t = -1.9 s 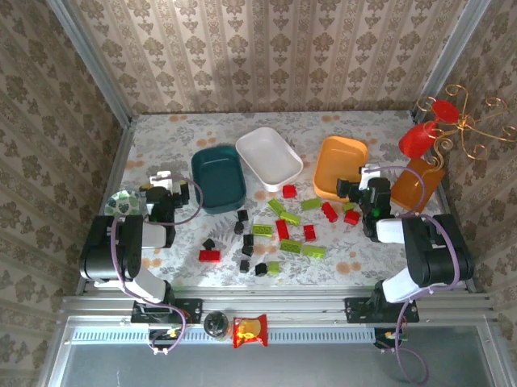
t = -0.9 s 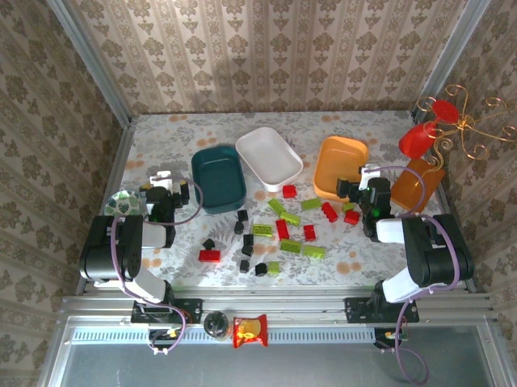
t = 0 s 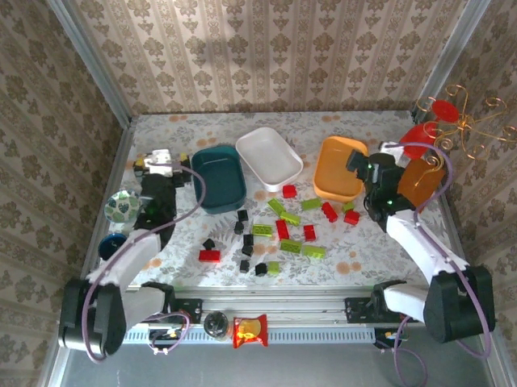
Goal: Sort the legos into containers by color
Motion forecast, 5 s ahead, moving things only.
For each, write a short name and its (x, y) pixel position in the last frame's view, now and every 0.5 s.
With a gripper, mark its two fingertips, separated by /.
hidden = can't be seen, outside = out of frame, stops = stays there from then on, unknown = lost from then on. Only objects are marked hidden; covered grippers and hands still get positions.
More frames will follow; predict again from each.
short red lego brick: (309, 233) (309, 233) (309, 233) hidden hidden hidden (328, 173) stops
robot's left gripper: (146, 158)/(179, 155) (148, 161)/(168, 151) (173, 168)/(184, 161) (171, 180)/(187, 172) (172, 180)/(184, 172) (177, 177)/(190, 172) (185, 195)/(204, 190) (195, 207)/(217, 204) (202, 228)/(221, 229) (200, 240)/(216, 240) (205, 241)/(215, 241)
robot's right gripper: (360, 153)/(389, 164) (335, 179)/(359, 190) (308, 237)/(327, 237) (302, 231)/(317, 230) (308, 219)/(316, 218) (338, 167)/(346, 170) (330, 166)/(345, 171) (317, 160)/(337, 165) (315, 187)/(336, 189) stops

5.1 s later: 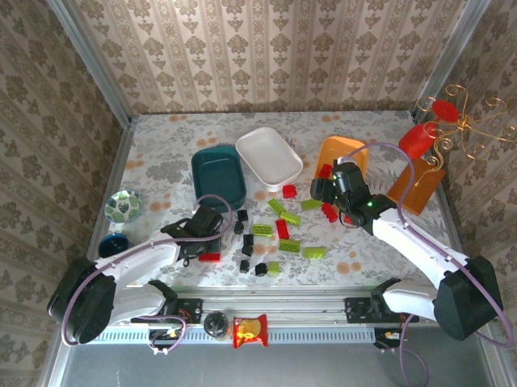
small green lego brick: (273, 268) (273, 268) (273, 268) (273, 268) (273, 268) (273, 268) hidden hidden hidden (269, 169) (267, 168)
robot's left gripper: (207, 241)/(215, 241) (210, 216)/(217, 216) (204, 178)/(210, 177) (203, 168)/(222, 165) (210, 187)/(238, 188) (195, 209)/(223, 210) (194, 210)/(222, 211) (194, 211)/(222, 211) (193, 212)/(221, 212) (204, 221)/(229, 223) (223, 227)/(241, 232)
robot's right gripper: (317, 185)/(338, 187) (318, 184)/(339, 187) (317, 189)/(338, 191) (305, 204)/(325, 204) (277, 251)/(293, 243) (271, 277)/(284, 264) (271, 273)/(279, 263) (273, 254)/(280, 248) (263, 166)/(271, 164) (263, 161)/(280, 158) (276, 176)/(295, 173)

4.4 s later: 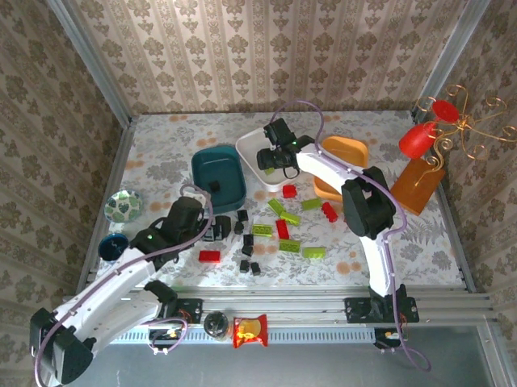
small black lego brick: (238, 228) hidden hidden hidden hidden hidden (218, 199) stops
long green lego brick: (276, 207) (276, 207) (276, 207) (276, 207) (276, 207) (276, 207) (276, 207) hidden hidden hidden (269, 152)
robot's left gripper: (201, 220)/(226, 221) (220, 228)/(239, 234) (232, 219)/(246, 223) (235, 223)/(243, 225) (234, 213)/(240, 214) (209, 173)/(215, 173) (201, 163)/(229, 161) (206, 193)/(234, 196) (199, 211)/(226, 211) stops
robot's right gripper: (263, 162)/(280, 159) (271, 170)/(291, 166) (286, 183)/(306, 180) (290, 180)/(310, 177) (293, 179)/(313, 176) (296, 185)/(316, 182) (290, 213)/(310, 208) (270, 211)/(287, 205) (270, 208)/(283, 203) (271, 209)/(278, 206) (267, 182)/(274, 179)

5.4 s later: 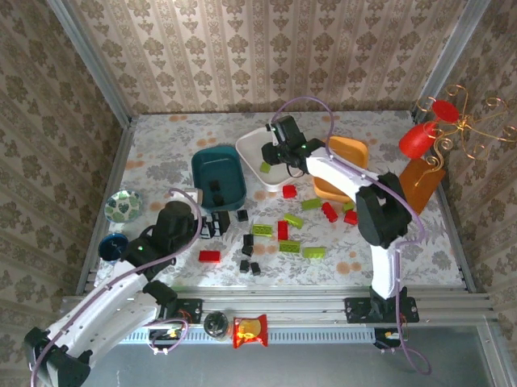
small black lego brick: (242, 215) (242, 215) hidden hidden hidden hidden hidden hidden hidden hidden (217, 184)
robot's left gripper: (197, 213)/(225, 213) (208, 218)/(235, 221) (233, 216)/(256, 223) (236, 214)/(253, 218) (243, 217)/(252, 218) (229, 194)/(237, 195) (199, 177)/(207, 175) (197, 166)/(223, 161) (219, 191)/(246, 195) (207, 205)/(235, 207) (204, 209)/(231, 211)
robot's right gripper: (268, 152)/(275, 151) (267, 156)/(286, 153) (280, 181)/(300, 177) (286, 177)/(306, 174) (287, 176)/(308, 173) (290, 181)/(310, 178) (293, 194)/(313, 190) (295, 206)/(315, 203) (285, 219)/(311, 218) (284, 216)/(307, 220) (284, 217)/(302, 220)

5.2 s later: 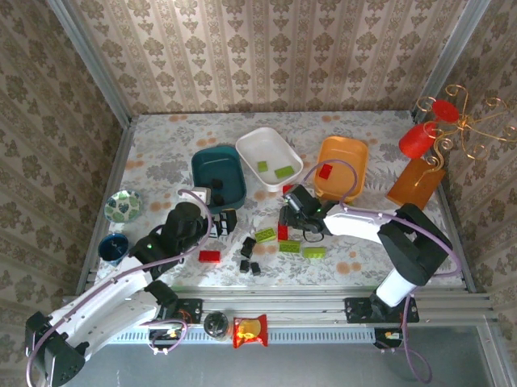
long red lego brick: (282, 230) (282, 230) (282, 230) (282, 230) (282, 230) (282, 230) hidden hidden hidden (335, 177) hidden
robot's left gripper: (203, 209)/(231, 211) (203, 208)/(230, 211) (204, 208)/(232, 212) (207, 210)/(234, 213) (209, 211)/(236, 215) (208, 213)/(235, 217) (208, 213)/(235, 217) (208, 213)/(235, 217) (203, 219)/(231, 222) (195, 229)/(223, 227) (197, 255)/(225, 253)
robot's right gripper: (286, 217)/(301, 219) (284, 174)/(299, 176) (262, 152)/(282, 153) (280, 166)/(301, 167) (279, 228)/(297, 226) (275, 228)/(290, 226) (282, 227)/(290, 226) (317, 170)/(324, 171) (330, 154)/(341, 157) (318, 155)/(338, 160) (315, 166)/(335, 171)

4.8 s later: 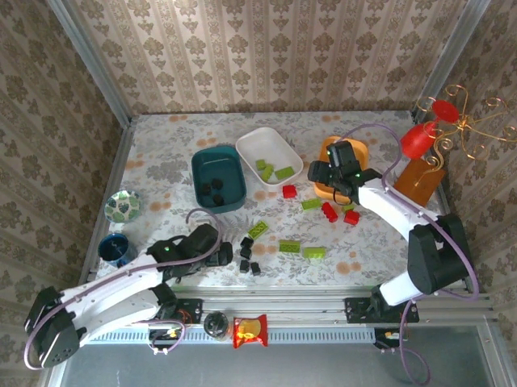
robot's left gripper: (197, 252)/(225, 250) (199, 256)/(221, 255) (204, 252)/(221, 252) (267, 181)/(284, 186) (314, 171)/(328, 177) (318, 159)/(339, 165) (276, 148)/(301, 157) (221, 205)/(248, 214) (203, 218)/(230, 223) stops
robot's right gripper: (315, 170)/(335, 175) (317, 164)/(337, 169) (319, 165)/(339, 170) (329, 180)/(348, 186) (353, 182)/(373, 190) (358, 182)/(379, 191) (328, 196)/(349, 201) (287, 237)/(307, 232) (268, 235)/(288, 228) (278, 260)/(293, 252) (276, 266)/(295, 253)

